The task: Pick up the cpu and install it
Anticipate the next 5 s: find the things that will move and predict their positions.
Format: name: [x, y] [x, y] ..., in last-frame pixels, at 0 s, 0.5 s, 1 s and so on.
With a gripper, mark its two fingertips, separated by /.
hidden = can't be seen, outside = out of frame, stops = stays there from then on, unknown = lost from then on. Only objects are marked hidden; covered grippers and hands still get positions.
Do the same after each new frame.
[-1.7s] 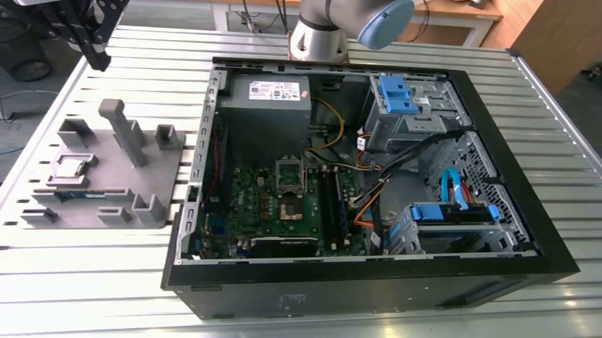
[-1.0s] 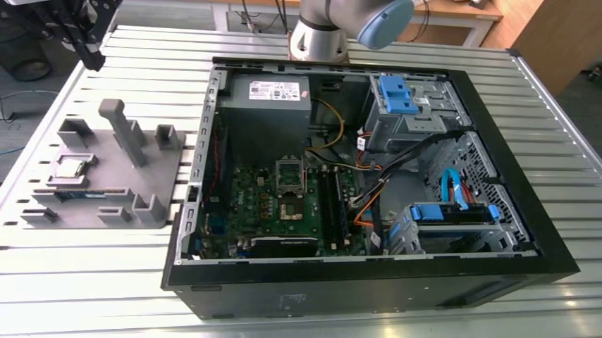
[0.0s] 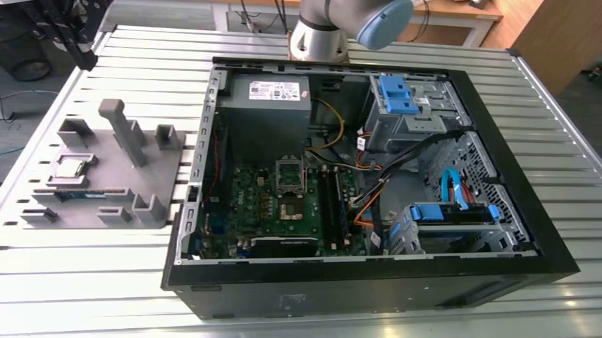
gripper: [91, 76]/[90, 76] [87, 76]/[86, 76] [82, 76]/[82, 76] [78, 76]/[77, 76] [73, 76]/[73, 76] [68, 76]/[68, 76] [63, 76]/[62, 76] [57, 76]/[56, 75] [51, 75]/[50, 75] [42, 75]/[42, 75] [34, 75]/[33, 75]

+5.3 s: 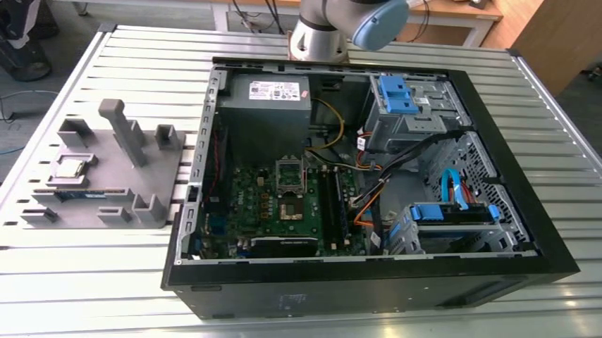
gripper: [28, 75]/[28, 75] [20, 75]/[20, 75] [10, 75]/[9, 75] [1, 75]/[0, 75] outside outside outside [2, 88]/[1, 88] [5, 93]/[4, 93] [8, 97]/[8, 97] [11, 101]/[10, 101]

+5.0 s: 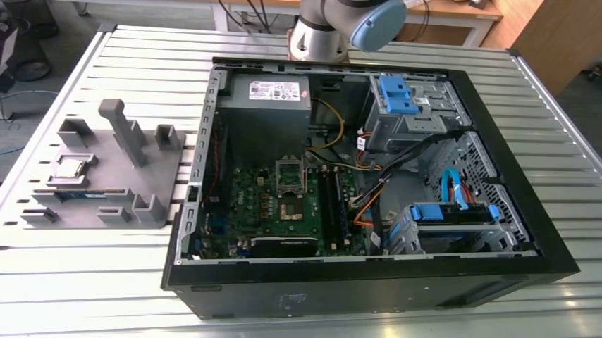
gripper: [11, 101]/[10, 101] [14, 105]/[14, 105] [17, 109]/[16, 109] [18, 111]/[18, 111] [18, 111]/[18, 111] [21, 114]/[21, 114] [25, 119]/[24, 119] [28, 125]/[27, 125] [31, 130]/[31, 130] [36, 135]/[36, 135] [42, 139]/[41, 139]

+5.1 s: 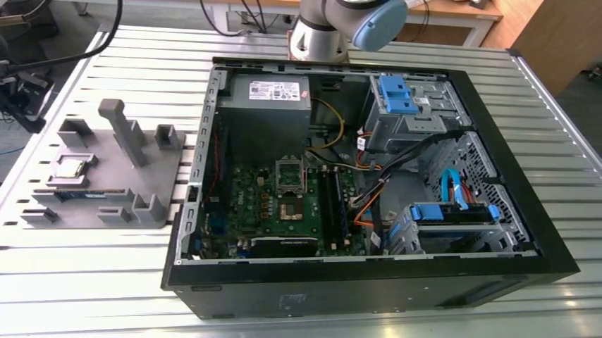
gripper: [43, 140]/[42, 140] [47, 145]/[46, 145] [50, 149]/[50, 149] [53, 153]/[53, 153] [54, 154]/[54, 154] [57, 157]/[57, 157] [60, 160]/[60, 160] [62, 162]/[61, 162] stops

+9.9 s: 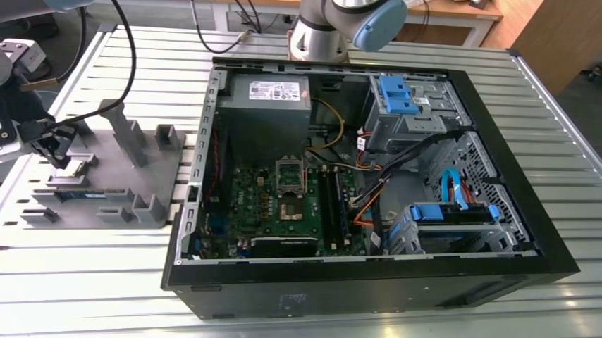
gripper: [69, 175]/[69, 175] [71, 175]/[67, 175] [78, 175]/[59, 175] [83, 175]/[53, 174] [83, 175]/[53, 174] [84, 176]/[54, 175] [84, 176]/[55, 175] [85, 178]/[56, 177] stops

